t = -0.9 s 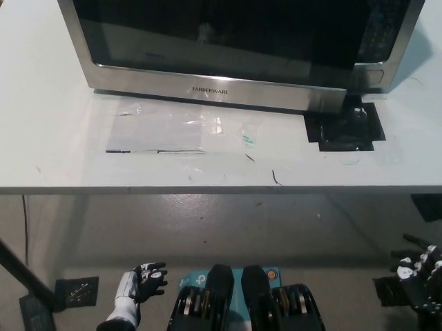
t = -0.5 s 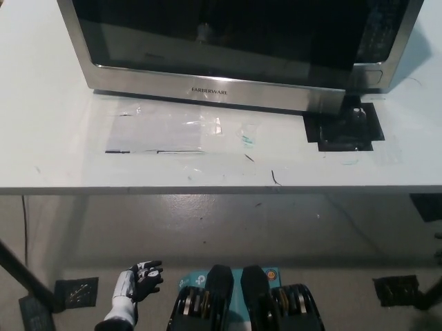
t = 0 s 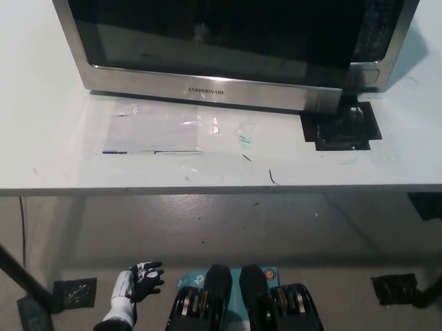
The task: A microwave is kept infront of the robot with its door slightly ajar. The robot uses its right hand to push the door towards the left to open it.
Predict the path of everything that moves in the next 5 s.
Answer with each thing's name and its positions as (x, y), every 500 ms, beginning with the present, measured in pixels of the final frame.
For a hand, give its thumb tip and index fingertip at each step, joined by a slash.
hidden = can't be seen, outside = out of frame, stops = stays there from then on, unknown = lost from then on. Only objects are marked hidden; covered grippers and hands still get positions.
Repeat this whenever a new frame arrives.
microwave door: (213, 46) (213, 46) (213, 46) (206, 44) (198, 65) (185, 95) (127, 133) (65, 157) (37, 139) (34, 121) (35, 129)
left robot hand: (163, 272)/(162, 263) (162, 273)/(161, 265) (164, 272)/(164, 265) (167, 273)/(166, 265) (168, 272)/(166, 263) (168, 270)/(167, 261) (170, 269)/(169, 261) (171, 266)/(170, 258) (172, 263)/(172, 255) (173, 256)/(172, 248) (174, 254)/(173, 246)
right robot hand: outside outside (381, 52)/(395, 25) (365, 43)/(378, 18) (346, 79)/(356, 53) (302, 154)/(311, 126) (266, 224)/(256, 193) (258, 252)/(241, 218) (357, 263)/(349, 229) (393, 279)/(392, 251) (398, 279)/(399, 253)

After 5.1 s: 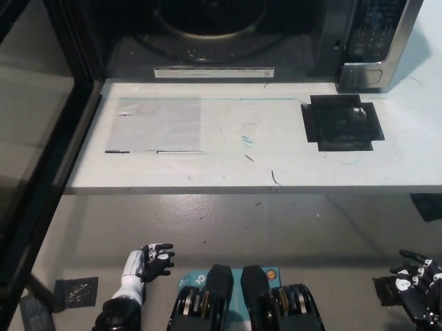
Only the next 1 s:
left robot hand: (174, 254)/(173, 246) (174, 255)/(172, 246) (173, 270)/(171, 262)

